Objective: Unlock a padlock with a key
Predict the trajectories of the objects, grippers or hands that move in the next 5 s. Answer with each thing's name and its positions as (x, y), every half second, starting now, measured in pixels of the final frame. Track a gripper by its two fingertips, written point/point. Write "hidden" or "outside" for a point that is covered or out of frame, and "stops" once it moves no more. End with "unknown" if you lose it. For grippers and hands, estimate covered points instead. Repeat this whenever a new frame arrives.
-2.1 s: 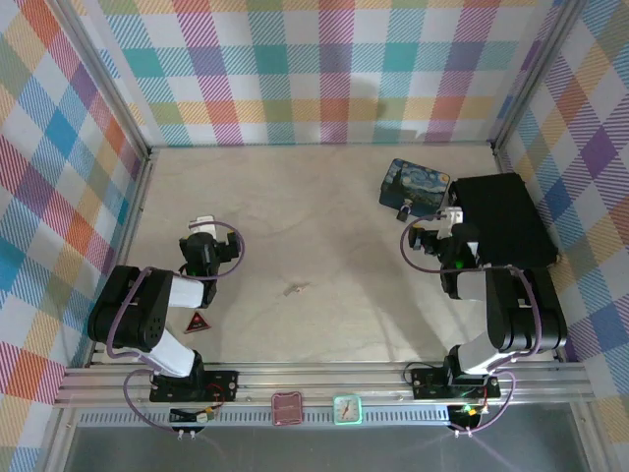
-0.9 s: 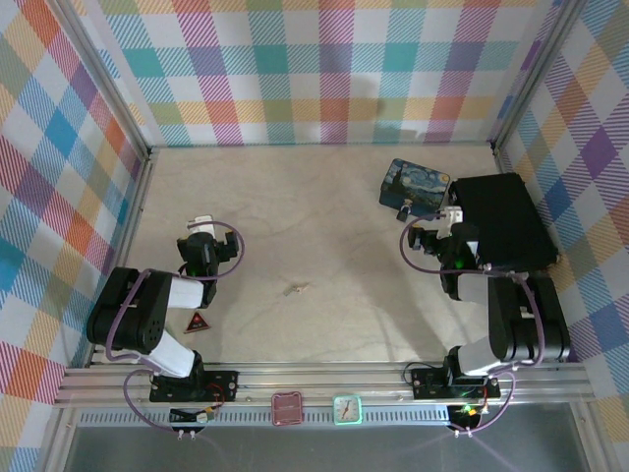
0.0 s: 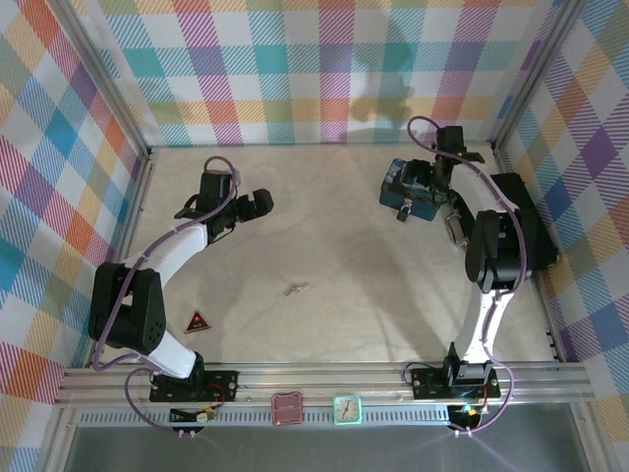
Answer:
blue Starry Night tin box: (415, 189) (395, 191) (337, 204) (323, 211) (314, 215) stops
small black padlock: (404, 211) (389, 214) (343, 229) (331, 237) (324, 242) (324, 242) (324, 242) hidden hidden (324, 242) hidden
silver keys on a ring: (296, 289) (296, 289) (296, 289) (296, 289) (296, 289) hidden hidden hidden (330, 283) (346, 250) (343, 223)
robot's left gripper: (235, 205)/(265, 199) (240, 201)/(268, 190) (241, 222)/(268, 209) (227, 227)/(256, 213) (216, 224)/(241, 206) (207, 222)/(232, 203) (207, 225)/(232, 205) (213, 229)/(236, 209) (232, 239)/(253, 220) (279, 226)/(299, 217) (324, 235)/(339, 235)
robot's right gripper: (412, 179)/(442, 186) (385, 190)/(413, 187) (330, 209)/(351, 197) (312, 228)/(335, 212) (300, 288)/(315, 276) (284, 285)/(296, 275) (292, 290)/(300, 282) (298, 282)/(298, 282) (343, 292)/(343, 292) (353, 251)/(353, 251) (351, 218)/(351, 218)

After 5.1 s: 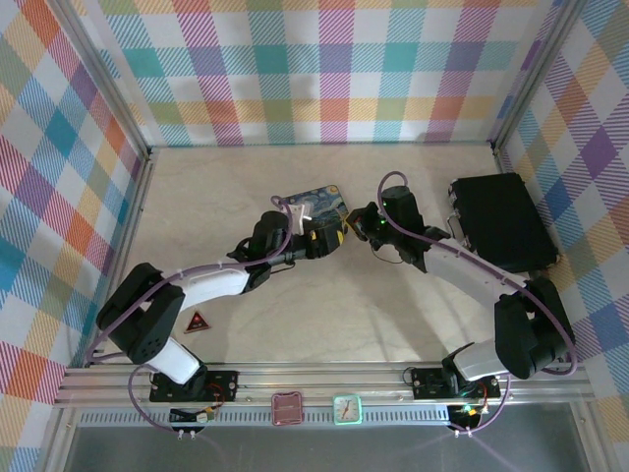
silver keys on a ring: (342, 218) (342, 219) (341, 219) (347, 219) (347, 229) (343, 245) stops
robot's left gripper: (329, 233)/(341, 234) (337, 232)/(346, 233) (344, 228)/(344, 228) (346, 227)/(347, 228) (342, 250)/(343, 250) (340, 257)/(341, 257) (341, 254)/(342, 254) (342, 255)/(343, 255) (342, 255)/(342, 255) (341, 255)/(341, 255) (316, 227)/(333, 227)
robot's right gripper: (350, 217)/(350, 217) (348, 216)/(348, 216) (348, 215)/(348, 216) (368, 202)/(380, 211) (360, 214)/(365, 214) (352, 235)/(354, 234) (345, 236)/(347, 235) (346, 234)/(351, 232) (345, 234)/(345, 234) (343, 235)/(343, 235) (350, 231)/(350, 231)

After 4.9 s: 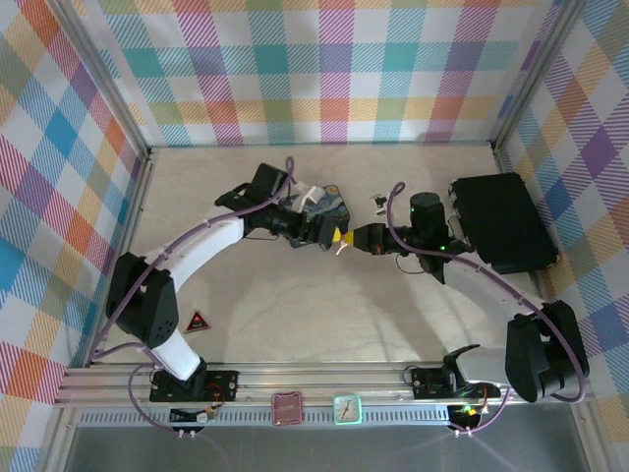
silver keys on a ring: (342, 246) (350, 231) (334, 210) (329, 209) (327, 211) (325, 212) (334, 205) (332, 204) (327, 206) (331, 212) (335, 218)
robot's left gripper: (324, 235)/(338, 238) (314, 216)/(332, 211) (313, 209)/(326, 193) (310, 203)/(316, 183) (317, 201)/(318, 186) (317, 192)/(317, 191) (313, 177)/(314, 177) (328, 171)/(328, 171) (329, 172)/(329, 173) (327, 171)/(327, 171) (285, 163)/(296, 161)
robot's right gripper: (347, 235)/(347, 235) (358, 221)/(358, 221) (343, 198)/(343, 198) (334, 197)/(334, 197) (329, 196)/(329, 196) (330, 201)/(330, 201) (347, 192)/(356, 186) (336, 197)/(339, 195) (331, 194)/(333, 192) (329, 192)/(329, 192) (333, 206)/(333, 206)

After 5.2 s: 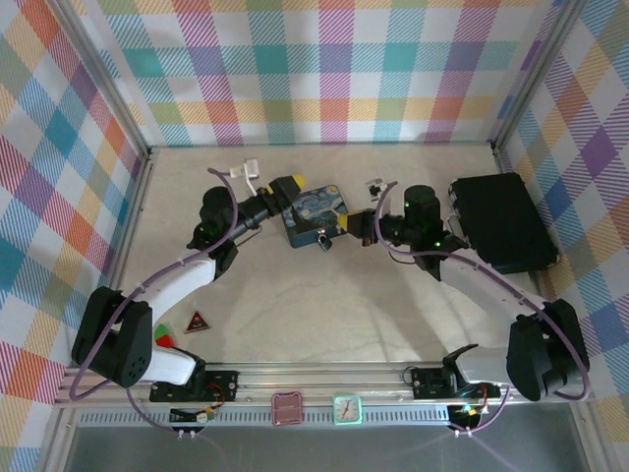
blue Starry Night tin box: (314, 215) (314, 215) (315, 214) (316, 207) (315, 201) (309, 196) stops
small black padlock: (324, 242) (324, 242) (324, 242) hidden hidden (324, 222) stops
silver keys on a ring: (337, 220) (355, 234) (369, 245) (368, 245) (366, 245) (358, 248) (345, 250) (336, 244) (332, 238) stops
robot's left gripper: (290, 181)/(302, 176) (309, 238)/(329, 233) (315, 247)/(331, 243) (318, 234)/(331, 230) (327, 222)/(330, 221) (323, 215)/(324, 214) stops
robot's right gripper: (344, 215)/(344, 215) (375, 241)/(375, 241) (374, 243)/(374, 243) (373, 245)/(374, 245) (372, 245)/(372, 245) (366, 247)/(366, 247) (350, 244)/(350, 244) (338, 236)/(338, 236) stops

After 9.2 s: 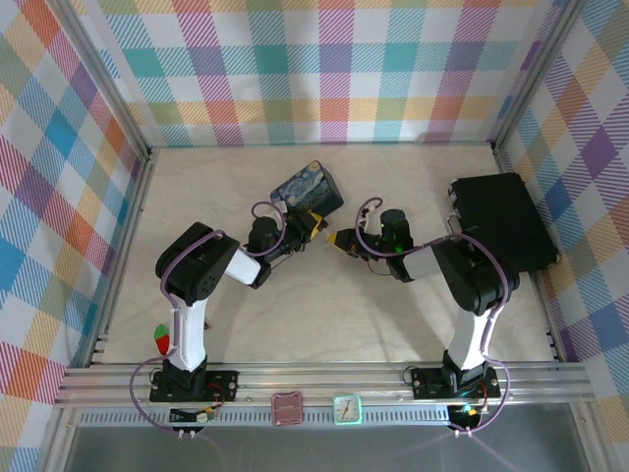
blue Starry Night tin box: (307, 195) (305, 195) (302, 195) (300, 196) (299, 195) (297, 194) (290, 197) (284, 198) (294, 199) (297, 199) (299, 206)
small black padlock: (320, 222) (319, 223) (317, 223) (315, 223) (314, 222) (313, 221) (310, 220) (306, 221) (313, 226) (312, 226) (309, 234)
robot's left gripper: (318, 217)/(319, 215) (315, 218)/(316, 217) (315, 219)/(315, 218) (314, 218)/(314, 216) (311, 215)/(312, 213) (312, 216)/(313, 214) (308, 216)/(308, 214) (303, 218)/(304, 216) (312, 219)/(312, 217) (312, 221)/(313, 220) (306, 228)/(310, 226)
robot's right gripper: (331, 237)/(331, 237) (329, 236)/(329, 236) (331, 235)/(331, 235) (329, 231)/(330, 231) (328, 223)/(328, 223) (329, 223)/(329, 223) (327, 222)/(327, 222) (323, 225)/(323, 225) (314, 236)/(314, 236) (330, 239)/(330, 239) (337, 244)/(337, 244)

